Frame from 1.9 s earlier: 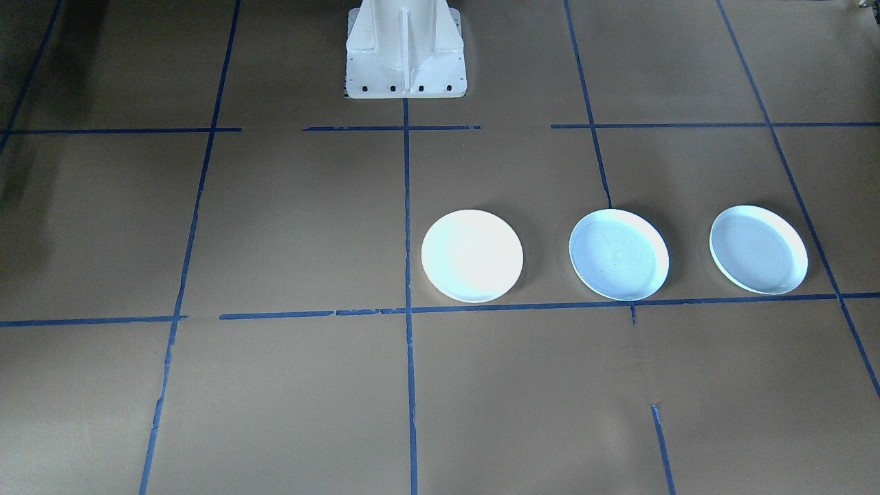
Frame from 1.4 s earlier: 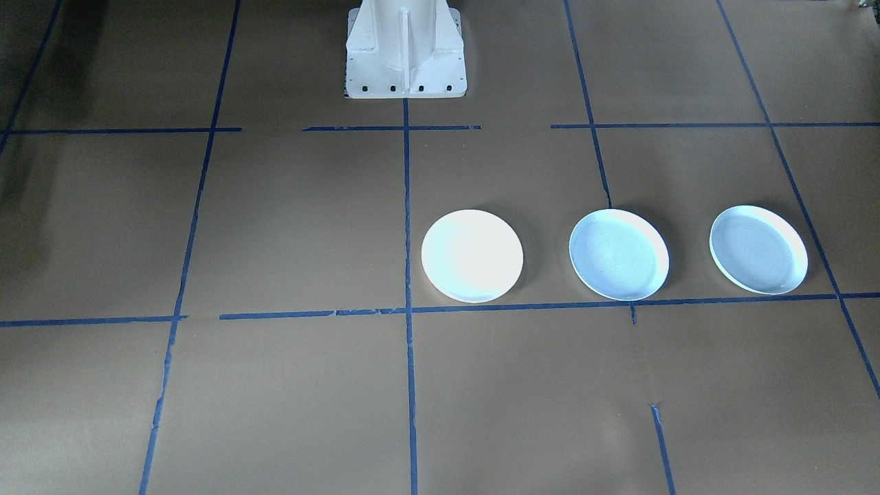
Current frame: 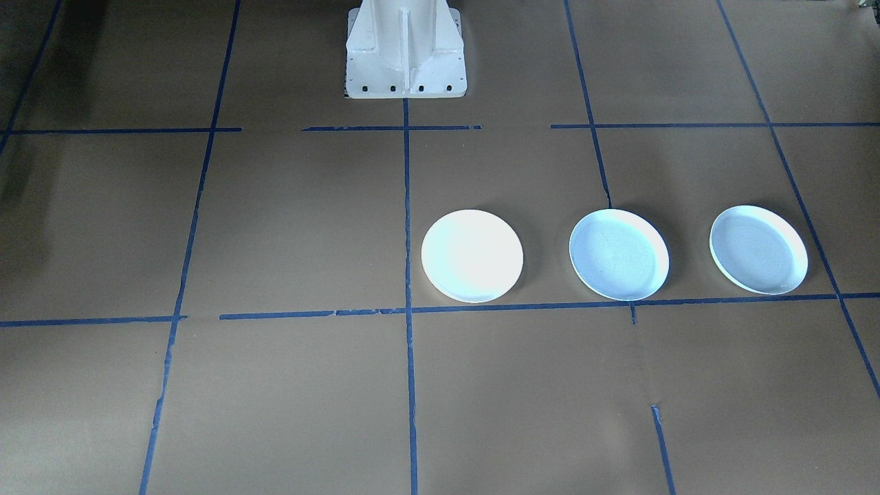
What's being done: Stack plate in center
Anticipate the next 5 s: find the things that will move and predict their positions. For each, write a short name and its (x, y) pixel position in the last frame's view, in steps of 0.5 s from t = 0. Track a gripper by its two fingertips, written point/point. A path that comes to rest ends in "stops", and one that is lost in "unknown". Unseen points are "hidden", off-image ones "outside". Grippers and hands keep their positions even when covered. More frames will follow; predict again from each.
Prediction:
light blue plate: (759, 249) (759, 249) (759, 249) (759, 249) (759, 249) (755, 248) (740, 234) (709, 221) (654, 216) (646, 227) (637, 238)
robot gripper: outside outside (820, 251)/(823, 259) (802, 248)/(806, 255) (785, 245)/(789, 252) (790, 247)/(793, 252) (782, 235)/(785, 239) (753, 224)/(755, 228) (698, 219)/(701, 223) (690, 229)/(692, 233) (681, 240)/(683, 244)

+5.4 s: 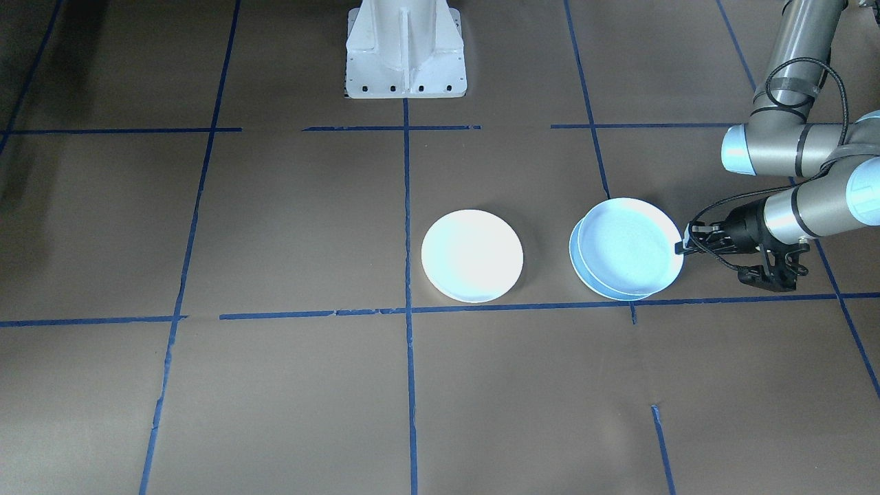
white plate: (472, 256) (472, 256) (472, 256) (472, 256) (472, 256) (472, 256) (472, 256) (470, 257) (469, 258) (509, 262) (577, 260)
robot gripper: (675, 247)/(677, 252) (675, 247)/(674, 255) (629, 247)/(629, 256) (578, 247)/(579, 256) (541, 246)/(543, 255) (523, 244)/(525, 252) (506, 241)/(507, 249) (508, 245)/(509, 251) (511, 249)/(512, 254) (553, 252)/(554, 257) (622, 249)/(623, 254)

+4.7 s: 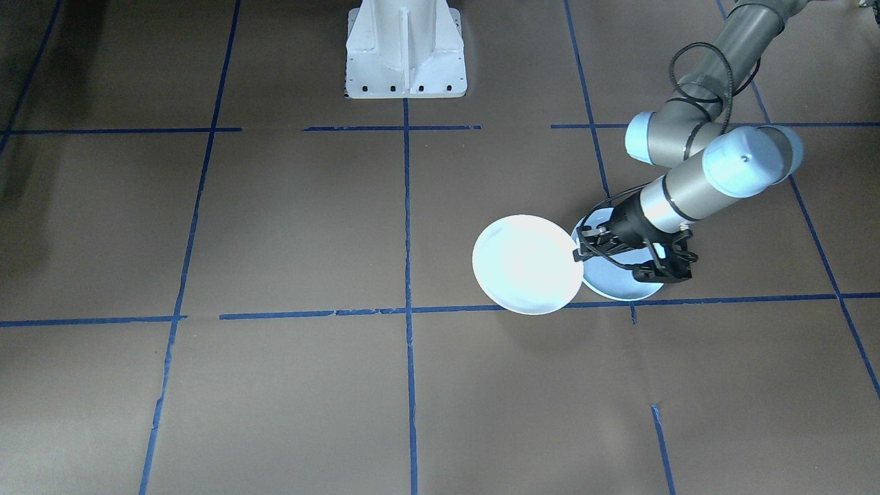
white plate: (528, 264) (605, 257) (630, 254) (625, 254) stops
robot gripper: (573, 253)/(575, 258) (649, 246)/(651, 252) (674, 244)/(676, 249) (668, 244)/(670, 250) (665, 243)/(667, 249) (667, 239)/(668, 247) (668, 235)/(668, 245) (707, 229)/(706, 239) (802, 219)/(804, 228) (853, 214)/(857, 223) outside

